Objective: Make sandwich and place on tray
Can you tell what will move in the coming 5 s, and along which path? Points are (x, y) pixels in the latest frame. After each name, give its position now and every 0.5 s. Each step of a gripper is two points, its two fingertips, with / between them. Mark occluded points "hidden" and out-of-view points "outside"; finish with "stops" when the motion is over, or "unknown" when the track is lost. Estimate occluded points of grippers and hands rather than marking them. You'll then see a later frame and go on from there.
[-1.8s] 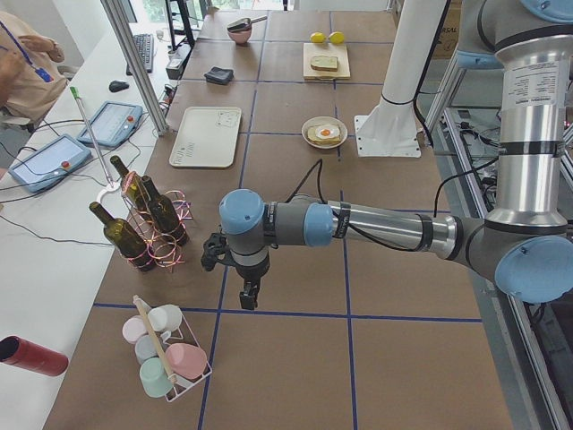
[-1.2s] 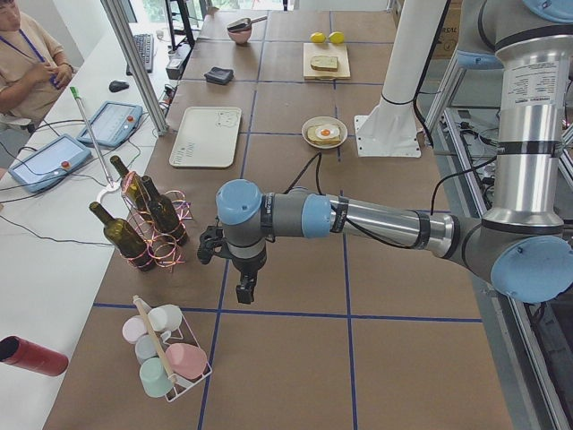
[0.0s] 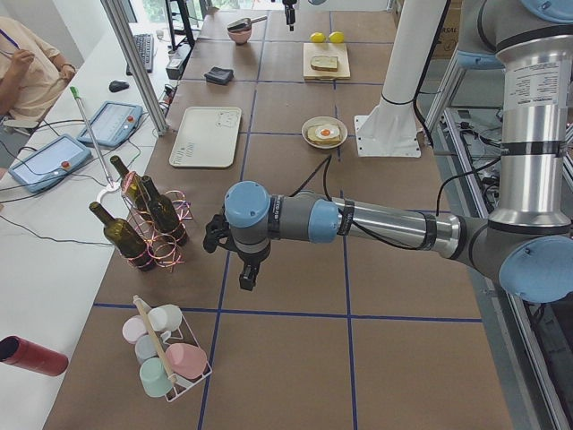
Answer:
plain bread slice: (324, 63) (324, 63) (324, 63) (324, 63) (324, 63) (323, 63) (322, 64) (320, 69) (319, 94) (319, 116) (321, 121)
robot's left gripper: (251, 283)/(262, 252) (247, 279)/(259, 249) (247, 278)/(259, 248) (246, 276)/(258, 246) (246, 276)/(258, 245) stops
robot's right gripper: (294, 33)/(290, 27) (309, 47)/(309, 42) (321, 56)/(323, 51) (324, 60)/(326, 56) (325, 60)/(326, 59) (325, 60)/(325, 60) (325, 59)/(325, 58) (320, 62)/(320, 62) (316, 86)/(316, 86) (320, 113)/(320, 113) (325, 119)/(325, 119)

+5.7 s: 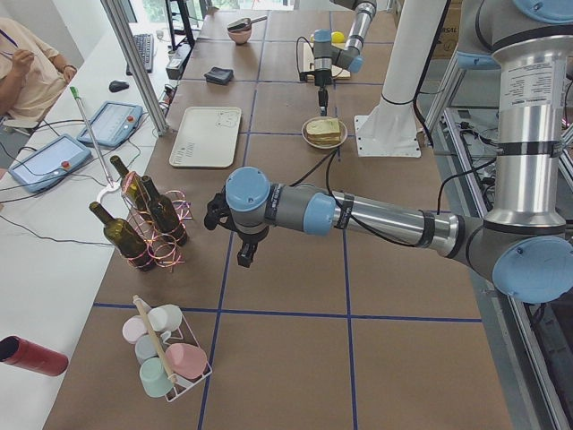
plain bread slice: (323, 128) (323, 128) (323, 128) hidden hidden hidden hidden hidden (283, 107) (257, 114) (230, 120)
round cream plate: (324, 133) (324, 133) (324, 133) (324, 133) (324, 133) (324, 132) (311, 125) (299, 118) (286, 111) (261, 118) (235, 125)
bread slice with fried egg: (324, 134) (324, 134) (324, 134) hidden hidden hidden hidden hidden (286, 112) (261, 119) (236, 126)
robot's left gripper: (250, 254)/(261, 225) (268, 213)/(275, 187) (295, 174)/(295, 152) (322, 158)/(319, 142) (326, 150)/(324, 140) (329, 152)/(327, 144) (330, 150)/(329, 146) (328, 139)/(328, 138) (301, 126)/(301, 125) (259, 129)/(258, 129) (231, 134)/(230, 133)
robot's right gripper: (323, 116)/(324, 116) (308, 85)/(313, 86) (296, 62)/(301, 62) (294, 61)/(298, 60) (293, 61)/(297, 60) (293, 61)/(297, 60) (293, 61)/(297, 60) (294, 61)/(298, 60) (294, 59)/(298, 58) stops

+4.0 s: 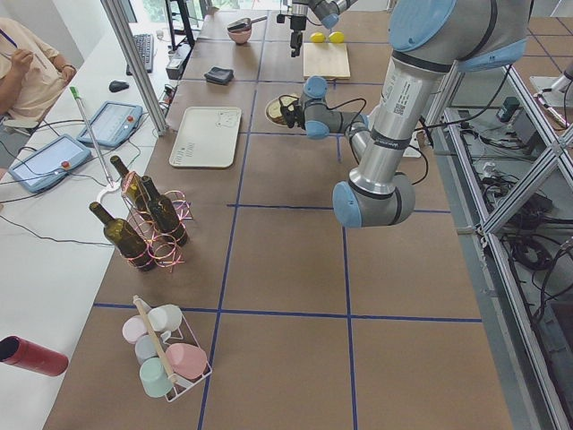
plain bread slice: (283, 107) (257, 114) (230, 120) (204, 126) stops
round cream plate: (286, 111) (261, 118) (235, 125) (210, 131) stops
bread slice with fried egg: (286, 112) (261, 119) (236, 126) (210, 132) stops
robot's left gripper: (301, 126)/(301, 125) (259, 129)/(258, 129) (231, 134)/(230, 133) (228, 136)/(226, 135) (231, 142)/(228, 137) (244, 163)/(243, 157) (232, 214)/(241, 193) (216, 275)/(234, 251) (236, 300)/(251, 270) (251, 300)/(264, 269) (244, 300)/(259, 269)
robot's right gripper: (294, 59)/(298, 58) (294, 56)/(298, 55) (294, 56)/(298, 55) (294, 56)/(297, 55) (292, 56)/(296, 54) (285, 49)/(288, 46) (282, 34)/(282, 27) (286, 10)/(284, 2) (289, 2)/outside stops

